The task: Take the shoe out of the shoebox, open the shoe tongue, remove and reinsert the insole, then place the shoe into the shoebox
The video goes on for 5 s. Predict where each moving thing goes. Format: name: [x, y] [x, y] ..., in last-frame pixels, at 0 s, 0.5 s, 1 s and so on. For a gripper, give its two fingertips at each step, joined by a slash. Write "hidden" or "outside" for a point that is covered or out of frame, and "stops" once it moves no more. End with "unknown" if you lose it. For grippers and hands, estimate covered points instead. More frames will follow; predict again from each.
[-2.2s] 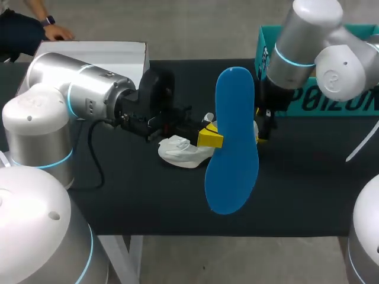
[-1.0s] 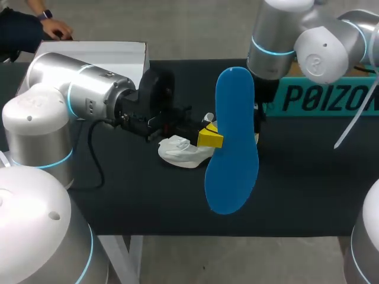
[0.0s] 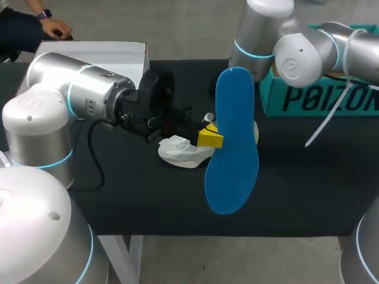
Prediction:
white sneaker: [208, 143] [208, 143] [208, 143] [210, 134] [211, 126] [213, 127] [214, 131] [214, 135] [214, 138] stops
right gripper: [232, 120]/[234, 143] [228, 124]/[230, 145] [230, 133]/[231, 141] [230, 126]/[232, 130] [230, 120]/[231, 124] [228, 124]/[230, 127] [228, 130]/[230, 133] [227, 134]/[229, 137] [226, 137]/[229, 140] [226, 129]/[235, 139] [226, 122]/[240, 138]

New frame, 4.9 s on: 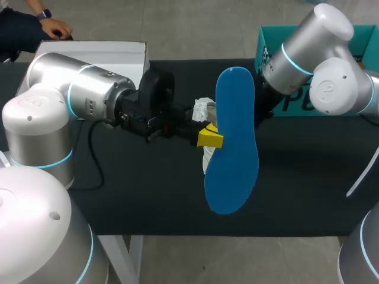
blue and black insole: [233, 141] [233, 141] [233, 141] [233, 141] [233, 141] [233, 141] [236, 137] [239, 133] [241, 134] [242, 138] [242, 138]
left gripper: [223, 142]/[221, 144] [223, 142]/[221, 144] [223, 142]/[221, 144] [223, 142]/[221, 144] [223, 142]/[221, 144] [223, 142]/[221, 144] [226, 140]/[224, 140] [228, 138]/[227, 135] [229, 137]/[230, 134] [230, 138]/[232, 134] [231, 139]/[234, 135]
right gripper: [226, 122]/[240, 138] [226, 122]/[240, 138] [238, 103]/[250, 125] [258, 89]/[264, 112] [265, 72]/[265, 98] [265, 65]/[266, 93] stops

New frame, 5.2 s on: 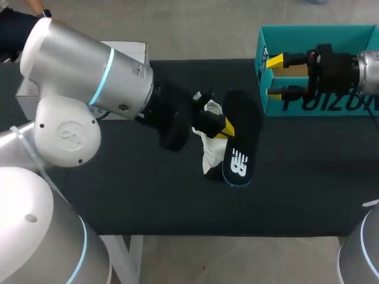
blue and black insole: [242, 137] [245, 126] [249, 114] [251, 108] [248, 111] [246, 114] [243, 117] [241, 118] [241, 118] [242, 117] [242, 115]
left gripper: [232, 139]/[235, 135] [237, 128]/[239, 124] [242, 118]/[244, 114] [240, 109]/[247, 103] [230, 102]/[249, 92] [220, 96]/[250, 81] [216, 84]/[255, 72] [218, 74]/[260, 68] [222, 72]/[264, 67] [223, 71]/[264, 60] [220, 70]/[258, 50]
right gripper: [266, 64]/[267, 93] [263, 71]/[264, 97] [260, 78]/[261, 102] [256, 84]/[258, 104] [252, 90]/[254, 103] [248, 96]/[250, 102] [245, 100]/[246, 103] [243, 101]/[245, 104] [243, 102]/[245, 105] [244, 101]/[245, 104] [244, 99]/[246, 102]

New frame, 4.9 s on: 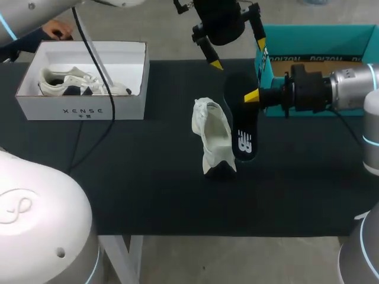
blue and black insole: [242, 116] [243, 114] [245, 107] [245, 101] [243, 101] [240, 104] [238, 106] [232, 107] [227, 108] [226, 107] [223, 116]
left gripper: [223, 70]/[262, 51] [208, 69]/[240, 45] [207, 75]/[232, 51] [216, 87]/[235, 62] [228, 89]/[238, 72] [236, 82]/[239, 79] [234, 86]/[236, 83] [227, 89]/[229, 86] [221, 90]/[224, 87] [220, 90]/[223, 87] [217, 99]/[220, 96]
right gripper: [244, 99]/[246, 102] [245, 96]/[247, 99] [247, 90]/[249, 93] [248, 84]/[250, 87] [245, 85]/[247, 88] [241, 88]/[243, 91] [251, 84]/[253, 100] [271, 81]/[280, 105] [292, 78]/[309, 101] [302, 73]/[321, 96] [302, 73]/[321, 96]

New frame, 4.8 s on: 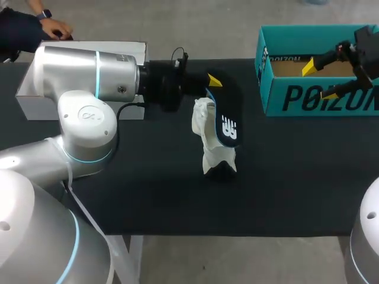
blue and black insole: [226, 107] [220, 129] [215, 151] [216, 152] [218, 154] [223, 148] [228, 142] [229, 137] [225, 134] [222, 136] [223, 139]
left gripper: [220, 89]/[223, 86] [212, 113]/[215, 109] [204, 137]/[207, 133] [206, 140]/[210, 136] [208, 143]/[212, 139] [214, 140]/[217, 136] [219, 137]/[222, 133] [221, 134]/[223, 130] [217, 132]/[220, 128] [213, 133]/[220, 127] [215, 136]/[221, 130]

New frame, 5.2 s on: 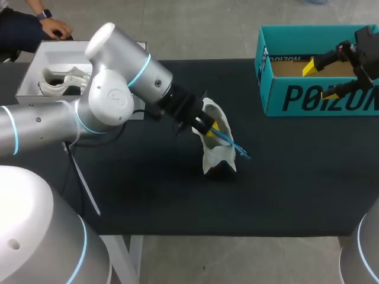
blue and black insole: [224, 138] [223, 133] [223, 136] [221, 133] [220, 133] stops
left gripper: [217, 137]/[220, 132] [214, 131]/[216, 127] [217, 136]/[221, 131] [216, 134]/[219, 130] [215, 136]/[221, 128] [215, 138]/[221, 130] [215, 136]/[218, 132] [215, 137]/[217, 133] [214, 137]/[217, 134] [213, 141]/[218, 133] [213, 146]/[221, 132]

